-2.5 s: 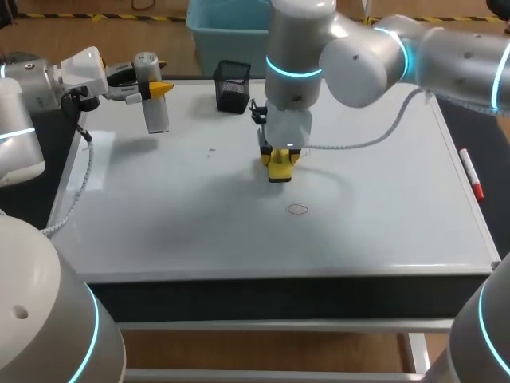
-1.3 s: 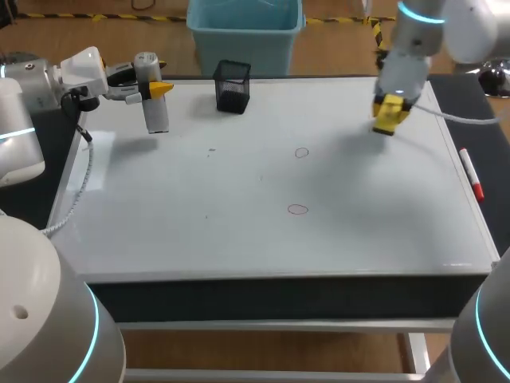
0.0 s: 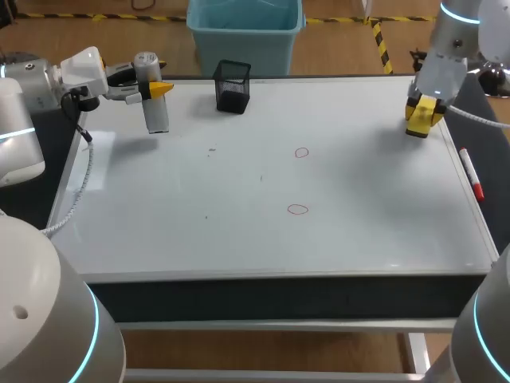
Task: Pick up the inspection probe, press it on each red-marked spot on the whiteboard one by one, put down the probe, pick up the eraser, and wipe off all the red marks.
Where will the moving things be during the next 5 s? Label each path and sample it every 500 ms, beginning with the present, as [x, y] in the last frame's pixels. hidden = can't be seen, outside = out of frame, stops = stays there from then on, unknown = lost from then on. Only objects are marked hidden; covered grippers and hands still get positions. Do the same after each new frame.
gray inspection probe: [152, 93] [190, 104] [227, 115] [259, 119] [287, 118] [300, 120] [303, 122] [301, 123] [290, 109] [249, 100] [208, 102]
robot's left gripper: [162, 74] [181, 85] [235, 104] [285, 102] [311, 102] [315, 105] [317, 107] [317, 107] [309, 96] [262, 82] [205, 85]

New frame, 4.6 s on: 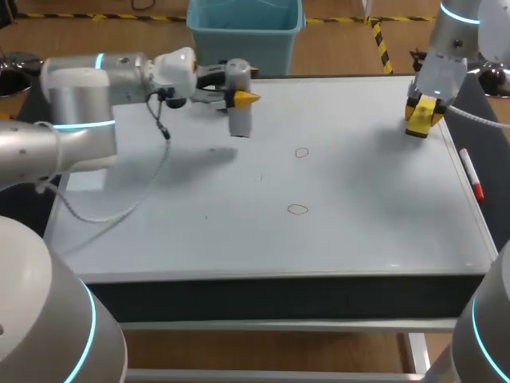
gray inspection probe: [239, 98] [200, 103] [161, 107] [145, 109] stops
yellow whiteboard eraser: [422, 116] [422, 116] [422, 116] [413, 117] [397, 120] [368, 126] [328, 136] [302, 143] [297, 147] [302, 146] [323, 144]
robot's left gripper: [251, 82] [195, 85] [159, 89] [151, 91] stops
robot's right gripper: [421, 119] [421, 119] [421, 119] [421, 119] [410, 119] [360, 133] [314, 145] [300, 142] [296, 149] [299, 149] [324, 147]

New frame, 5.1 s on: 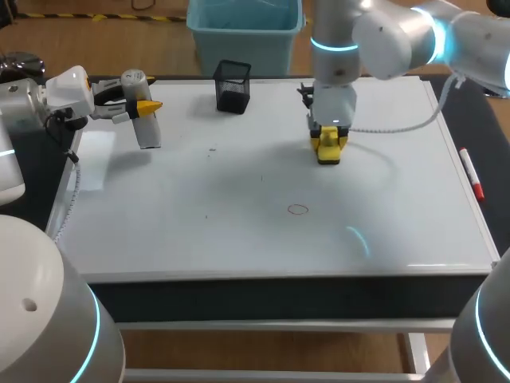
gray inspection probe: [142, 109] [142, 109] [142, 109] [142, 109] [142, 109] [155, 118] [191, 137] [236, 159] [266, 168] [290, 174] [295, 175]
yellow whiteboard eraser: [328, 144] [359, 127] [397, 121] [414, 122] stops
robot's left gripper: [151, 91] [151, 91] [151, 91] [151, 91] [151, 91] [158, 96] [201, 125] [252, 145] [280, 152] [309, 160] [312, 160]
robot's right gripper: [329, 146] [358, 130] [395, 123] [411, 124] stops

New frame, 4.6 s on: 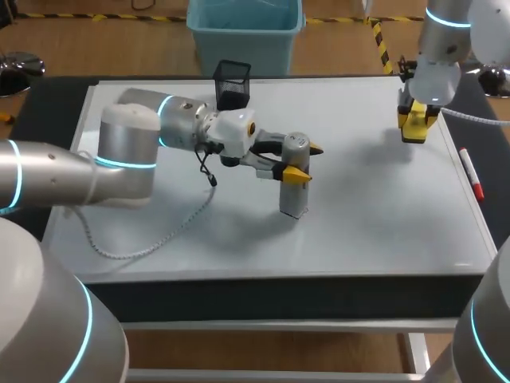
gray inspection probe: [295, 175] [296, 175] [296, 175] [298, 175] [297, 173] [287, 166] [237, 140] [191, 122] [151, 116] [133, 114] [133, 113]
robot's left gripper: [311, 161] [312, 160] [313, 160] [315, 161] [315, 160] [309, 153] [258, 121] [196, 100] [151, 93] [142, 94] [142, 94]

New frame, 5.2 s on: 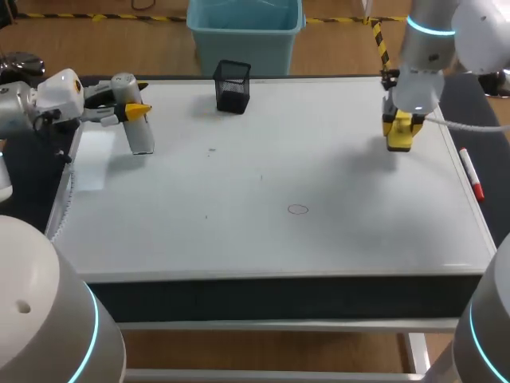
yellow whiteboard eraser: [401, 130] [371, 160] [323, 183] [288, 199] [287, 203] [291, 205] [301, 205] [319, 203] [328, 195] [338, 183] [348, 169]
robot's right gripper: [400, 133] [371, 163] [323, 184] [289, 199] [287, 202] [291, 206] [303, 206] [321, 204] [331, 199] [352, 179] [353, 180]

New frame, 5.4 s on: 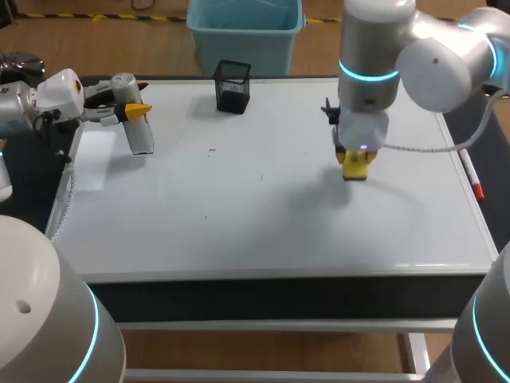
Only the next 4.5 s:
yellow whiteboard eraser: [355, 158] [348, 123] [340, 103] [333, 89] [330, 88] [327, 89] stops
robot's right gripper: [355, 161] [350, 123] [341, 97] [332, 89] [330, 89] [327, 90] [327, 92] [328, 93] [348, 79] [381, 72]

